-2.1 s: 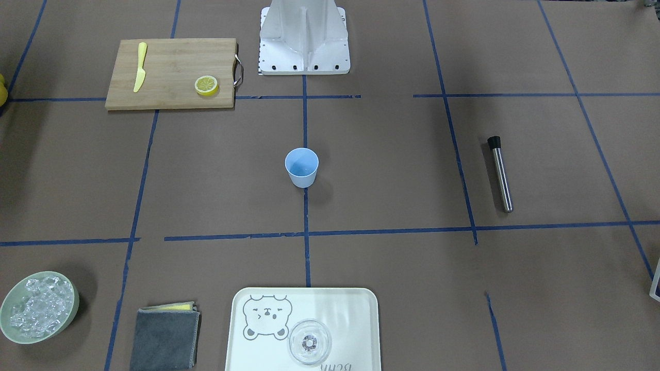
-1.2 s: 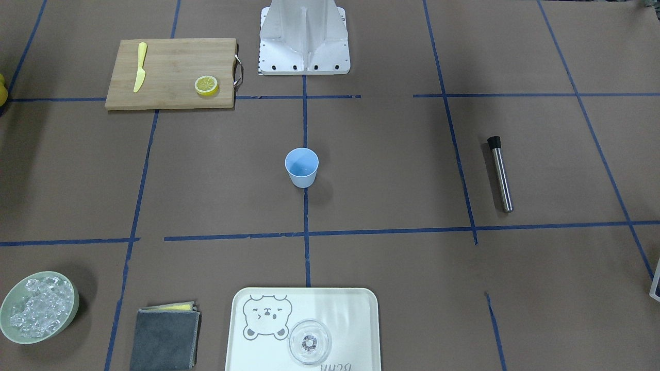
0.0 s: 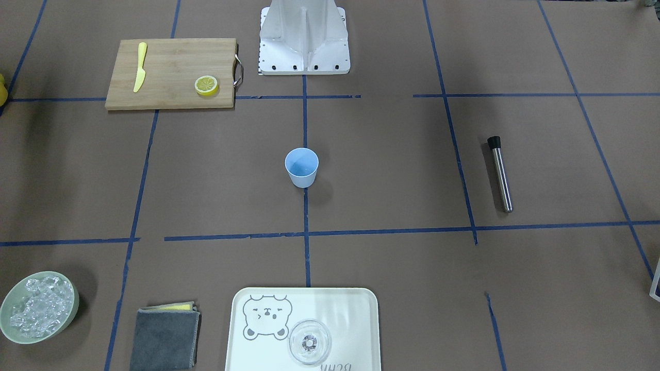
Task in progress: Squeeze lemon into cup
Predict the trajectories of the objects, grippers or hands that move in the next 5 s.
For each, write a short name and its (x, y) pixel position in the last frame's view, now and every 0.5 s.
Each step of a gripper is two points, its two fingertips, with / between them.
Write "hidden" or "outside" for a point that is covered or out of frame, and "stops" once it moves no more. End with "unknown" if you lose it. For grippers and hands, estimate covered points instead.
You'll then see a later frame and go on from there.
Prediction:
robot's right gripper: outside (64, 123)/(23, 136) (133, 103)/(94, 113) (184, 92)/(148, 100) (223, 82)/(189, 89) (225, 84)/(192, 89) (219, 85)/(186, 90) stops

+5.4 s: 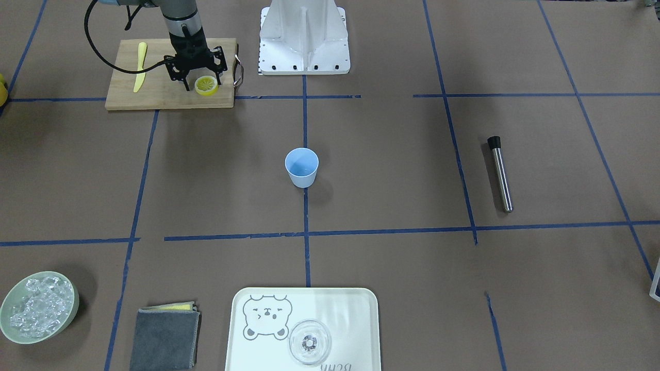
lemon slice: (206, 85) (207, 85) (207, 85) (205, 87) (203, 88) (203, 88) (211, 85) (229, 89) (252, 103) (280, 127) (293, 141)
robot's right gripper: (218, 83)/(188, 89) (217, 84)/(193, 89) (218, 85)/(197, 89) (216, 87)/(195, 91) (213, 87)/(195, 91) (208, 83)/(190, 86) (221, 80)/(202, 83) (238, 81)/(218, 84) (259, 99)/(238, 102) (289, 125)/(268, 127) (305, 139)/(284, 140)

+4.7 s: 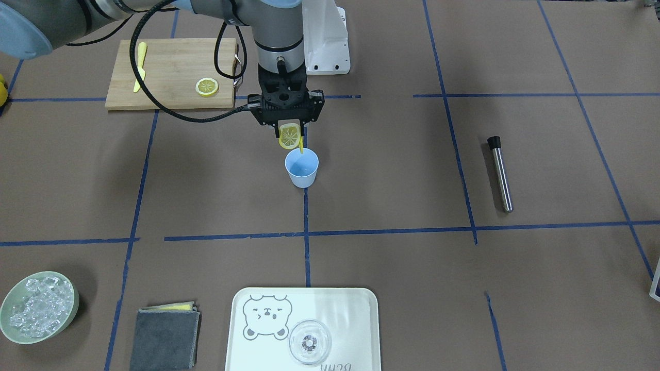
lemon slice: (291, 136) (295, 145) (298, 153) (300, 160) (301, 163) (301, 167) stops
robot's left gripper: outside outside outside outside outside outside outside outside outside (658, 155)/(613, 142) (638, 183)/(592, 165)
robot's right gripper: (300, 133)/(278, 135) (306, 141)/(284, 142) (309, 149)/(288, 150) (312, 152)/(291, 153) (318, 149)/(284, 151) (320, 144)/(280, 148) (250, 148)/(207, 159) (66, 166)/(12, 185) outside outside outside

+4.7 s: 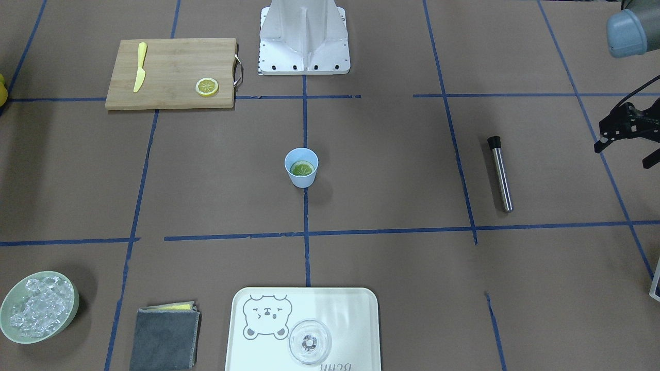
steel muddler with black tip: (500, 173) (500, 173) (500, 173) (500, 173) (500, 173) (500, 173) (500, 173) (500, 173) (498, 170) (493, 166) (464, 156)
robot's left gripper: (644, 165)/(599, 150) (637, 191)/(591, 173) (594, 189)/(552, 177) (551, 188)/(515, 187) (534, 200)/(502, 196) (522, 199)/(495, 196) (519, 200)/(496, 197) (518, 201)/(496, 198) (508, 199)/(498, 198) (494, 192)/(483, 188) (456, 179)/(445, 171)

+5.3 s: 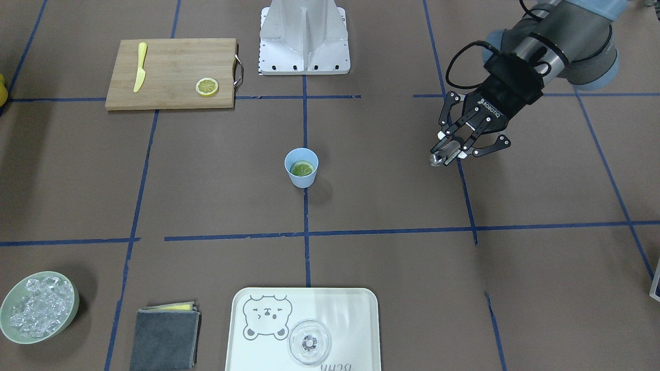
steel muddler with black tip: (450, 151) (395, 138) (343, 126) (324, 135) (304, 143) (295, 145) (293, 142) (292, 138) (294, 137) (301, 138) (333, 144)
robot's left gripper: (443, 165)/(432, 155) (418, 145)/(407, 133) (344, 120)/(335, 107) (303, 124)/(295, 112) (291, 135)/(283, 124) (293, 147)/(285, 137) (293, 149)/(285, 140) (289, 141)/(281, 131) (291, 128)/(283, 117) (283, 133)/(273, 123) (322, 159)/(311, 150)

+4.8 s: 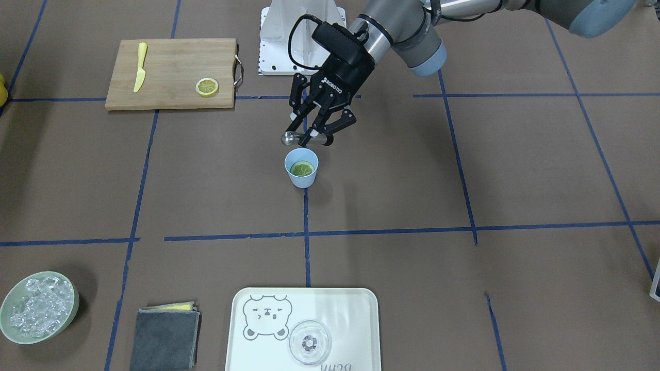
steel muddler with black tip: (305, 138) (391, 158) (457, 161) (492, 163) (499, 166) (501, 168) stops
robot's left gripper: (299, 145)/(288, 137) (388, 175)/(376, 168) (465, 185)/(452, 181) (501, 186)/(489, 185) (511, 190)/(500, 191) (513, 193)/(501, 194) (514, 195)/(501, 196) (527, 191)/(491, 194) (578, 197)/(533, 194) outside outside

